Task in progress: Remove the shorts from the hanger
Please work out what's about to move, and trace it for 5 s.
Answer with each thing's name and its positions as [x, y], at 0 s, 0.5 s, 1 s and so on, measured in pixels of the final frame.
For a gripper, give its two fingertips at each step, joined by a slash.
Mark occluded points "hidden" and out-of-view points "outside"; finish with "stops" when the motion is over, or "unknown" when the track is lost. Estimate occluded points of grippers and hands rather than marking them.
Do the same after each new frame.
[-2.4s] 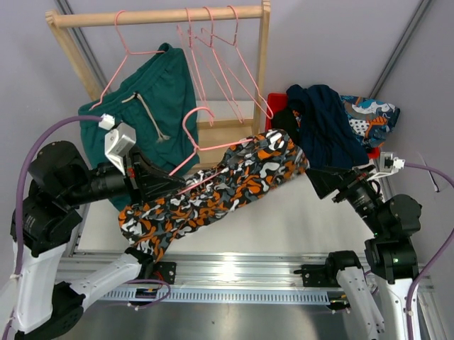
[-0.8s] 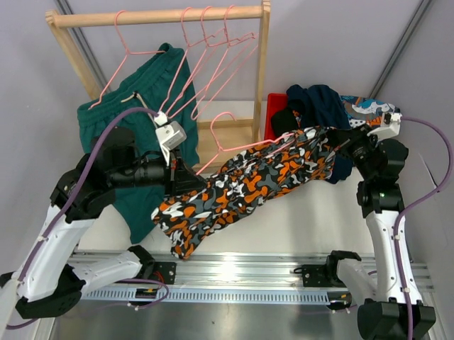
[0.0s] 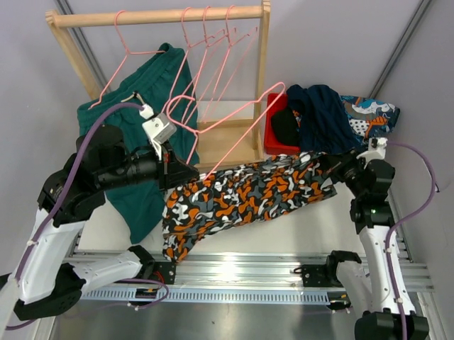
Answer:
orange camouflage shorts: [241, 197] [264, 174] [334, 116] [325, 134] stops
green drawstring shorts: [143, 135] [143, 135] [143, 135] [143, 135] [143, 135] [145, 135] [146, 136] [153, 137] [159, 139] [159, 143] [156, 140]
pink hanger: [216, 139] [164, 119] [150, 122] [159, 102] [174, 72] [179, 72] stops
pink hanger: [129, 62] [129, 62] [129, 62] [129, 62] [129, 62] [129, 62] [129, 62] [134, 65] stops
robot's left gripper: [198, 172]/[198, 172] [165, 149]/[165, 149] [158, 155]/[158, 155] [161, 119]/[161, 119] [176, 81]/[176, 81] [170, 83]/[183, 82] [104, 90]/[134, 85] [88, 79]/[111, 70] [111, 84]/[129, 77] [112, 79]/[131, 72] [130, 83]/[137, 81]
robot's right gripper: [319, 155]/[319, 155] [295, 117]/[295, 117] [366, 25]/[366, 26] [303, 139]/[315, 151] [310, 173]/[324, 176] [310, 191]/[323, 196] [308, 193]/[321, 198] [308, 198]/[323, 202] [309, 203]/[325, 208] stops

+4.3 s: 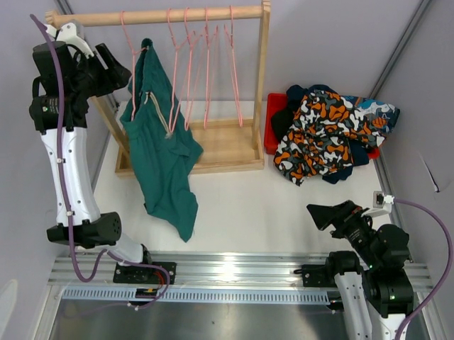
green drawstring shorts: [160, 144] [157, 141] [159, 139] [156, 131] [168, 186] [216, 201] [243, 202] [240, 202] [240, 195] [299, 146] [337, 115]
pink hanger: [179, 72] [178, 72] [179, 72] [180, 72] [193, 71] [178, 70] [185, 69] [176, 70] [177, 70] [179, 69] [181, 70]
pink hanger: [137, 67] [136, 67] [132, 65] [135, 60] [155, 157] [190, 170] [200, 166] [201, 158] [199, 161] [185, 159] [159, 140]
robot's left gripper: [110, 79]/[130, 73] [122, 80]/[138, 75] [134, 80]/[134, 80] [134, 81]/[134, 81] [156, 168]/[156, 168] [180, 180]/[180, 180] [182, 172]/[182, 172] [184, 159]/[184, 159] [178, 168]/[178, 168] [175, 185]/[175, 185] [140, 147]/[140, 147]
robot's right gripper: [309, 205]/[325, 210] [309, 206]/[325, 211] [309, 207]/[325, 212] [308, 205]/[324, 210] [307, 190]/[322, 190] [302, 162]/[316, 159] [292, 159]/[306, 154] [246, 197]/[257, 183] [268, 159]/[268, 159] [383, 52]/[383, 52] [332, 39]/[342, 46]

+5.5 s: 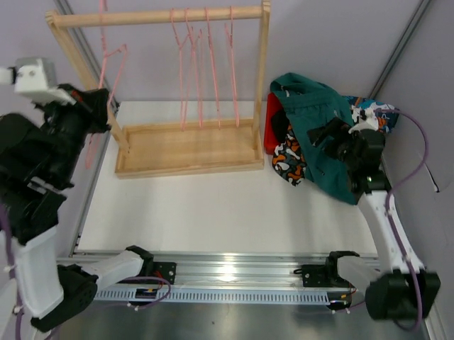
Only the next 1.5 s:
pink hanger: [105, 82] [140, 66] [156, 67] [173, 69]
robot's left gripper: [107, 88]/[107, 88] [143, 67]/[143, 67] [149, 90]/[154, 89] [115, 163]/[142, 168]
robot's right gripper: [309, 131]/[327, 141] [316, 188]/[333, 189] [315, 194]/[332, 198] [336, 186]/[357, 184]

